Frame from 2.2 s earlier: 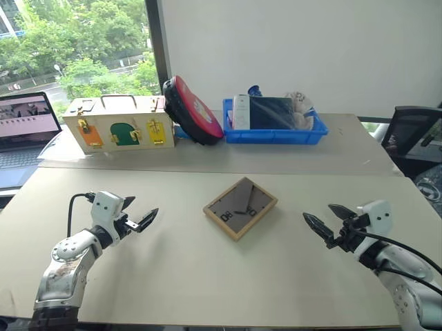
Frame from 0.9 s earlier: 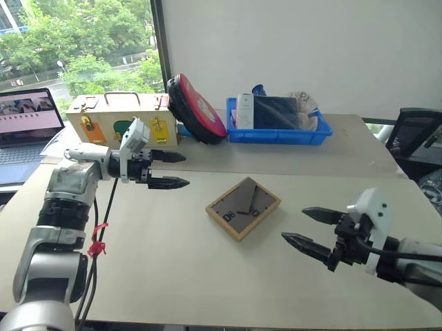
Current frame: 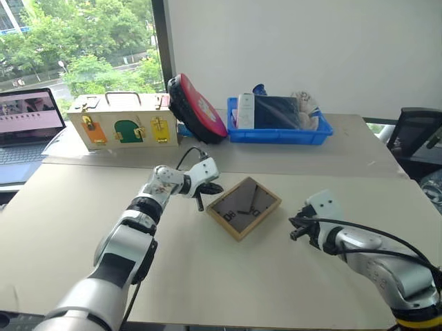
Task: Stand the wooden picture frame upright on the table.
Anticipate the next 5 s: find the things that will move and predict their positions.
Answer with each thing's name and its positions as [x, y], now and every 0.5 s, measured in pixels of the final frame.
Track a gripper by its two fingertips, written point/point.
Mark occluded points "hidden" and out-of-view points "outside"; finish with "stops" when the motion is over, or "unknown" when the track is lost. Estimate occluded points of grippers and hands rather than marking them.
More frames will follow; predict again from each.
wooden picture frame: [243, 208] [243, 212] [228, 214] [224, 214] [224, 214] [224, 214] [224, 214] [226, 215] [227, 213] [225, 209] [227, 204]
left gripper: [224, 190]/[222, 188] [221, 212]/[219, 209] [201, 211]/[200, 208] [175, 190]/[174, 188] [159, 191]/[158, 189] [164, 214]/[160, 211] [186, 215]/[179, 212] [211, 216]/[205, 216] [223, 221]/[216, 221] [224, 221]/[218, 222] [217, 214]/[213, 217]
right gripper: [289, 220]/[291, 218] [264, 208]/[266, 205] [249, 212]/[250, 209] [259, 211]/[260, 208] [266, 211]/[270, 203] [262, 219]/[270, 202] [260, 229]/[269, 206] [258, 230]/[266, 206] [255, 227]/[259, 201] [248, 226]/[250, 200] [261, 216]/[268, 192]

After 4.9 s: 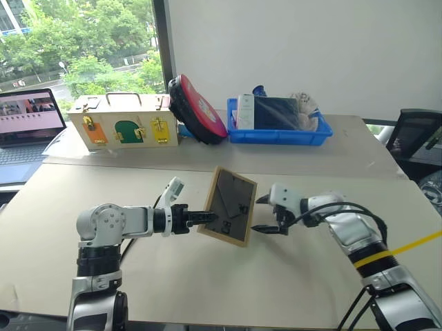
wooden picture frame: [228, 206] [229, 200] [234, 194] [242, 190] [240, 189] [239, 189] [242, 176] [245, 159] [249, 143] [239, 174] [229, 199]
left gripper: [218, 217]/[215, 219] [218, 209]/[214, 212] [222, 204]/[218, 208] [229, 201]/[225, 205] [224, 197]/[221, 201] [224, 197]/[220, 201] [212, 194]/[206, 193] [197, 190]/[189, 184] [182, 187]/[171, 174] [183, 190]/[172, 172] [184, 194]/[173, 174]
right gripper: [251, 228]/[255, 201] [258, 200]/[267, 182] [236, 192]/[245, 179] [235, 198]/[245, 181] [273, 201]/[282, 177] [276, 193]/[283, 163] [266, 186]/[273, 162] [261, 176]/[268, 158] [256, 165]/[263, 153] [248, 194]/[254, 184] [242, 215]/[248, 206]

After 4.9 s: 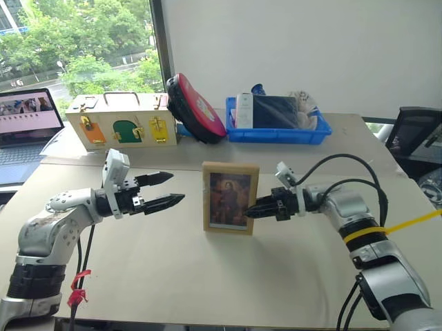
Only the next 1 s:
left gripper: [185, 196]/[174, 175] [179, 186]/[167, 170] [178, 192]/[166, 172]
right gripper: [243, 214]/[249, 205] [238, 218]/[244, 209] [267, 228]/[271, 212]

